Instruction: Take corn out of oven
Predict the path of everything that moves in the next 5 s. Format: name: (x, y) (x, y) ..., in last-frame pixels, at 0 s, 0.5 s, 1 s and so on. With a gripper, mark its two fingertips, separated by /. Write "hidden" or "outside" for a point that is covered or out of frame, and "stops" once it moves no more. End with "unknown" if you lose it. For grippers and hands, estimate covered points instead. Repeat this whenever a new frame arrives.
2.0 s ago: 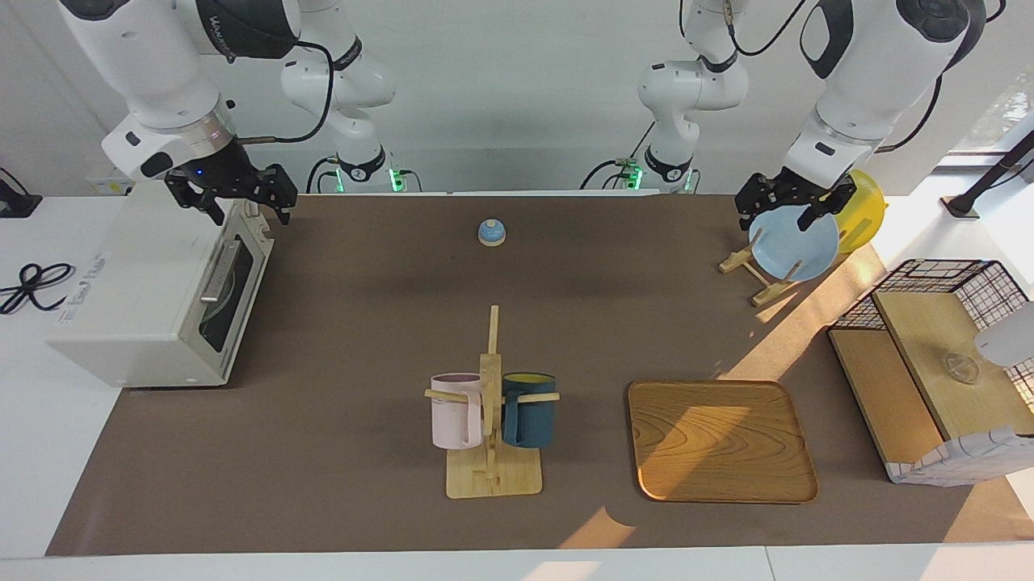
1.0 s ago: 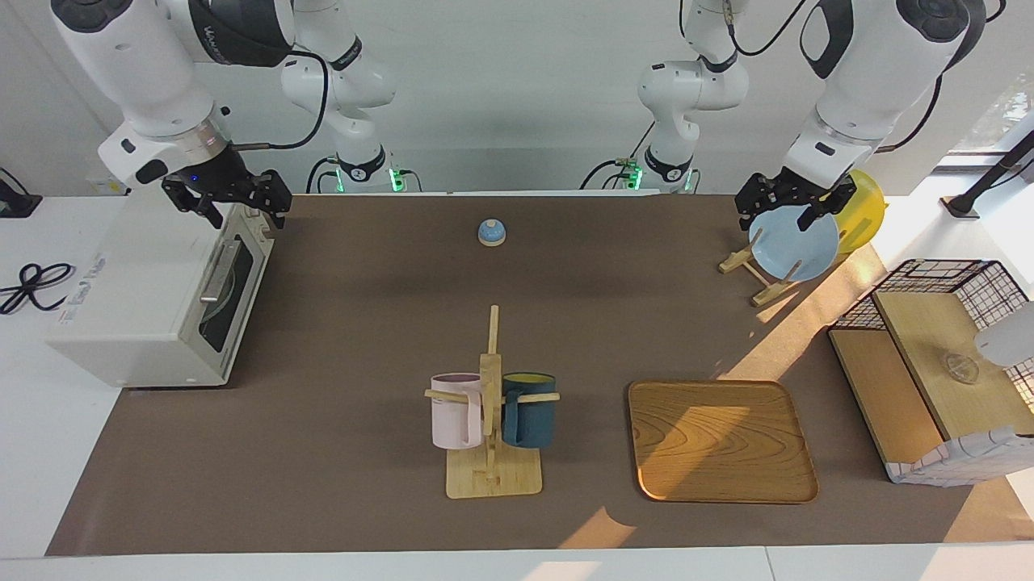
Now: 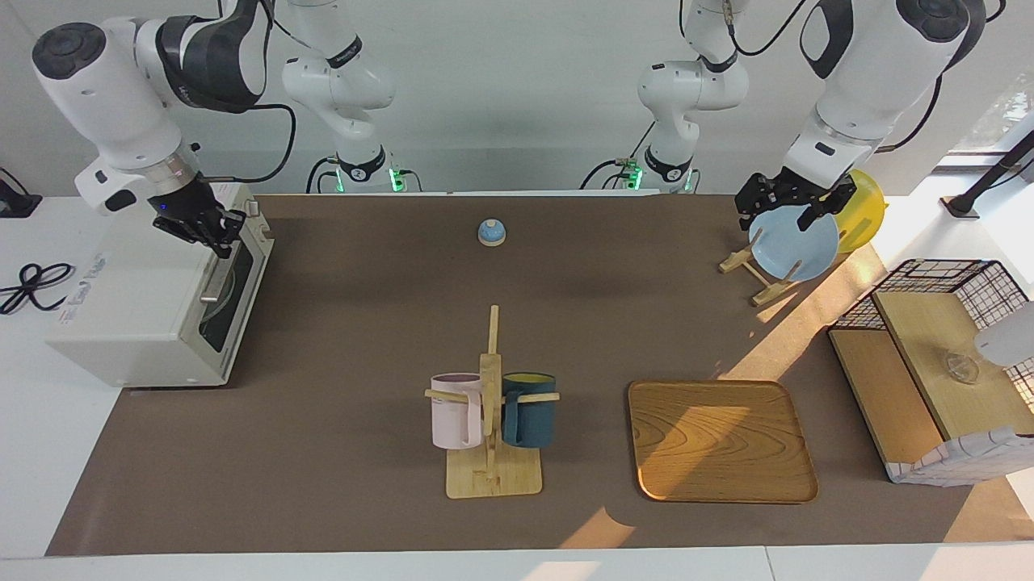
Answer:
oven door with glass window: (231, 299) (231, 299) (231, 299) (231, 299) (235, 300) (259, 307) (277, 314) (286, 318) stops
yellow corn cob: hidden hidden hidden hidden hidden (212, 289) (221, 289) (231, 290) stops
robot's right gripper: (225, 253)/(225, 253) (226, 262)/(226, 262) (223, 264)/(224, 264) (226, 266)/(226, 266) (228, 267)/(228, 267) (290, 287)/(290, 287) (320, 311)/(321, 311) (332, 326)/(332, 326) (339, 313)/(345, 314) (272, 289)/(306, 295) (269, 294)/(294, 296)

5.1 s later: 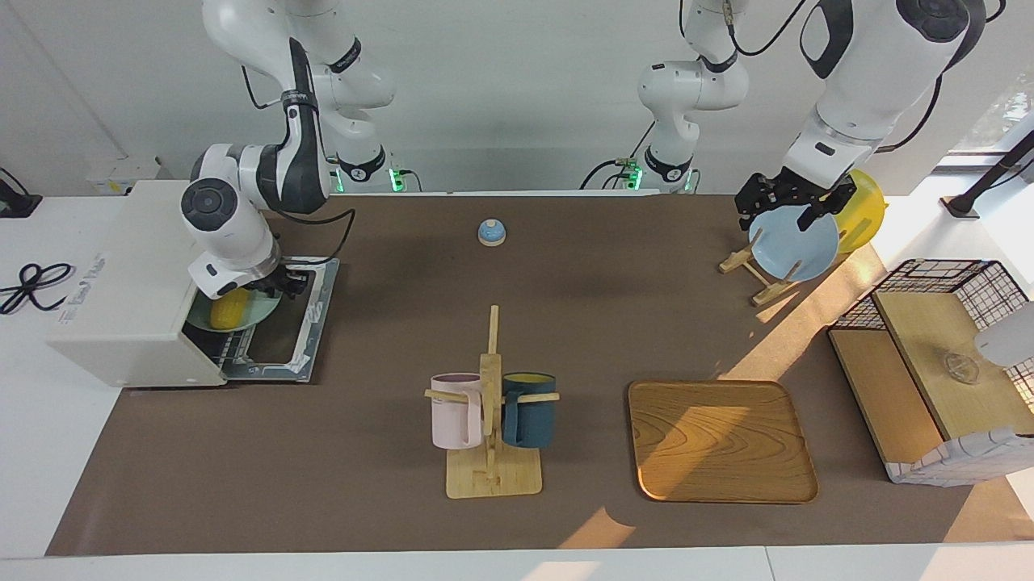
pale green plate: (231, 297) (249, 305) (342, 301) (443, 308) (471, 314) stops
yellow corn cob: (234, 292) (252, 300) (336, 297) (437, 305) (464, 312) (477, 315) stops
robot's left gripper: (748, 226)/(802, 226) (748, 226)/(802, 226) (748, 226)/(802, 226) (748, 226)/(802, 226) (748, 226)/(802, 226) (747, 226)/(801, 226) (741, 226)/(795, 226) (642, 236)/(695, 240) (517, 276)/(565, 280) (467, 312)/(512, 316) (458, 321)/(501, 325)
robot's right gripper: (270, 294)/(292, 296) (300, 293)/(302, 293) (384, 283)/(385, 283) (484, 306)/(485, 306) (514, 312)/(517, 312) (493, 309)/(512, 313) (385, 314)/(405, 318) (345, 325)/(350, 325) (336, 319)/(337, 319) (327, 318)/(329, 319) (316, 306)/(320, 307)

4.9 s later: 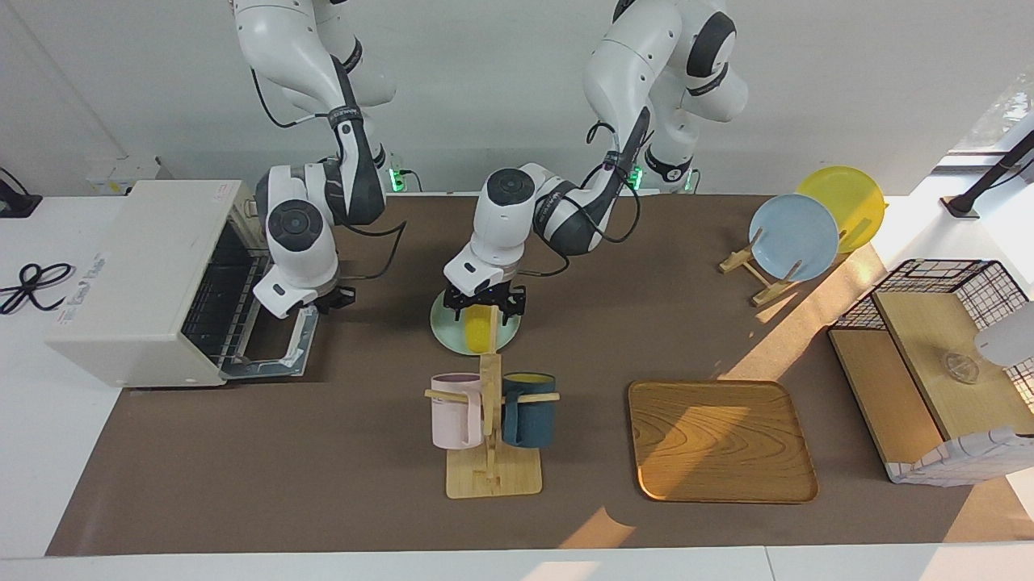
oven door with glass window: (279, 315) (248, 304) (232, 299) stops
yellow corn cob: (478, 318) (478, 318) (478, 318) (484, 318) (493, 319) (607, 343) (691, 397) (724, 423) (722, 425) stops
robot's left gripper: (458, 321)/(501, 325) (454, 320)/(496, 323) (456, 321)/(496, 323) (468, 326)/(494, 327) (475, 327)/(501, 327) (600, 352)/(629, 350) (713, 403)/(743, 401) (710, 435)/(740, 435) (707, 435)/(740, 435) (716, 418)/(768, 418) (749, 310)/(806, 310)
robot's right gripper: (320, 310)/(323, 310) (262, 279)/(267, 279) (219, 265)/(230, 265) (211, 224)/(240, 224) (212, 221)/(272, 216) stops

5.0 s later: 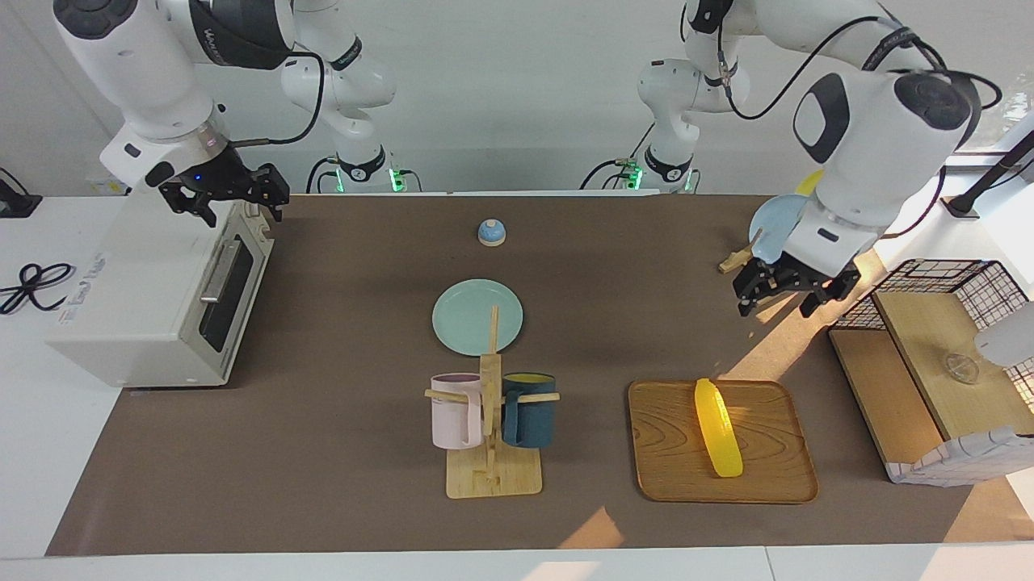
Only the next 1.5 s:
robot's left gripper: (749, 311)/(805, 311) (773, 211)/(830, 210) (750, 215)/(803, 215) (751, 209)/(805, 209)

